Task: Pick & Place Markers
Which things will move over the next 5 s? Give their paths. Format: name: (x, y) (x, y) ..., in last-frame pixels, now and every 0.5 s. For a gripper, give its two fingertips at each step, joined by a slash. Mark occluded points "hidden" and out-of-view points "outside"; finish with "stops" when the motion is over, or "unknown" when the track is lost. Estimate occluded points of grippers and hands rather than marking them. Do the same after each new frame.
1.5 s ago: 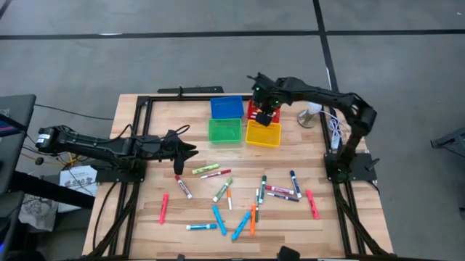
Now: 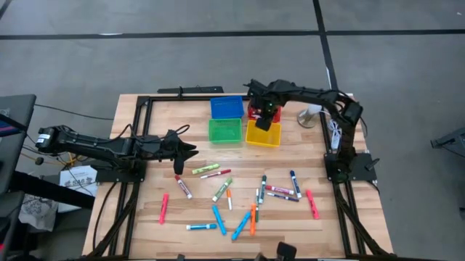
robot's left gripper: (198, 147)/(199, 152) (198, 147)/(199, 152) (198, 147)/(199, 151) (198, 147)/(199, 151) (199, 159)/(199, 163) (199, 178)/(196, 183) (223, 196)/(222, 201) (243, 205)/(243, 209) (244, 205)/(246, 208) (242, 201)/(245, 201) (238, 199)/(242, 198)
robot's right gripper: (266, 117)/(267, 116) (267, 114)/(267, 112) (265, 115)/(267, 111) (256, 107)/(257, 104) (263, 123)/(264, 119) (275, 144)/(276, 141) (283, 141)/(284, 138) (290, 149)/(290, 146) (288, 162)/(287, 159) (297, 158)/(296, 154) (311, 150)/(309, 146)

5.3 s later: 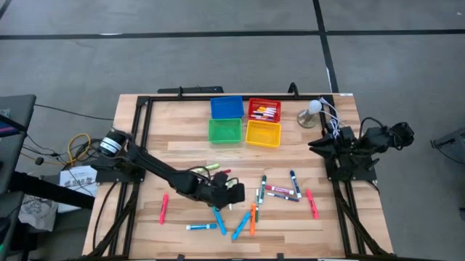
robot's left gripper: (240, 200)/(244, 199) (231, 204)/(236, 203) (227, 203)/(232, 202) (228, 198)/(233, 198) (226, 203)/(232, 202) (227, 200)/(232, 199) (228, 198)/(231, 198) (232, 197)/(234, 197) (239, 197)/(242, 197) (258, 191)/(260, 192) (272, 179)/(273, 179)
robot's right gripper: (309, 149)/(308, 145) (308, 150)/(307, 146) (307, 151)/(306, 147) (307, 151)/(306, 147) (307, 151)/(306, 147) (307, 151)/(306, 147) (307, 150)/(306, 147) (308, 150)/(307, 147) (309, 149)/(308, 145) (309, 148)/(308, 145) (300, 154)/(299, 151)

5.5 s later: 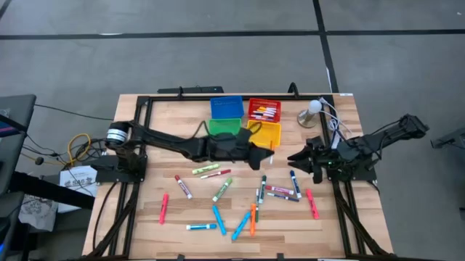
thin white marker with orange cap: (272, 152) (270, 151) (269, 150) (268, 151) (268, 151) (267, 152) (267, 152) (267, 151) (269, 143) (270, 133) (267, 122)
robot's left gripper: (273, 152)/(274, 152) (271, 147)/(272, 148) (270, 149)/(271, 150) (269, 150)/(270, 151) (269, 151)/(270, 152) (269, 151)/(270, 152) (268, 151)/(270, 153) (266, 152)/(270, 159) (235, 139)/(241, 147) (204, 144)/(208, 152) (196, 143)/(199, 151)
robot's right gripper: (288, 164)/(287, 159) (277, 159)/(276, 150) (270, 159)/(269, 151) (263, 159)/(262, 150) (261, 158)/(260, 152) (260, 156)/(260, 154) (260, 156)/(260, 155) (261, 157)/(260, 156) (261, 152)/(261, 151) (263, 134)/(264, 134) (262, 112)/(263, 111)

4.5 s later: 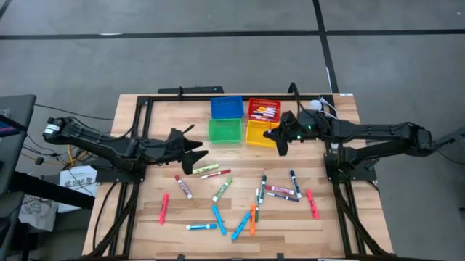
thin white marker with orange cap: (270, 133) (267, 122) (264, 113) stops
robot's left gripper: (204, 144)/(208, 152) (196, 143)/(199, 151) (195, 142)/(199, 151) (195, 138)/(199, 146) (195, 136)/(199, 144) (195, 136)/(199, 144) (197, 142)/(200, 150) (199, 148)/(201, 157) stops
robot's right gripper: (263, 134)/(264, 134) (262, 112)/(263, 111) (261, 111)/(262, 110) (267, 112)/(268, 110) (263, 106)/(264, 105) (259, 100)/(259, 99) (266, 115)/(266, 115) (282, 143)/(282, 143) (294, 166)/(294, 166) (300, 177)/(300, 177) (304, 189)/(306, 186)

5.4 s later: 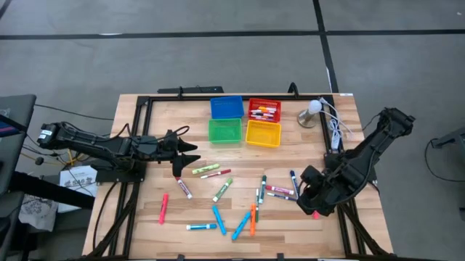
thin marker with navy cap: (283, 196) (283, 196) (283, 196) hidden hidden hidden hidden hidden hidden hidden (276, 181)
robot's right gripper: (303, 195)/(306, 192) (290, 203)/(292, 199) (288, 210)/(290, 201) (278, 205)/(278, 196) (280, 203)/(279, 195) (281, 202)/(281, 195) (281, 199)/(281, 196) (281, 199)/(281, 198) (281, 204)/(281, 203) (281, 203)/(281, 202) (275, 184)/(274, 183)

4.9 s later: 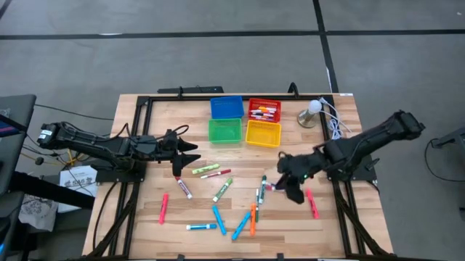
thin marker with navy cap: (278, 186) (270, 157) (267, 120) (263, 121) (262, 127) (262, 131) (263, 133) stops
robot's right gripper: (276, 188)/(276, 187) (267, 158)/(268, 157) (267, 116)/(268, 115) (260, 122)/(261, 121) (259, 130)/(260, 128) (260, 133)/(261, 131) (261, 135)/(262, 133) (258, 133)/(260, 130) (250, 127)/(251, 124) (265, 128)/(266, 125) (281, 141)/(282, 138)

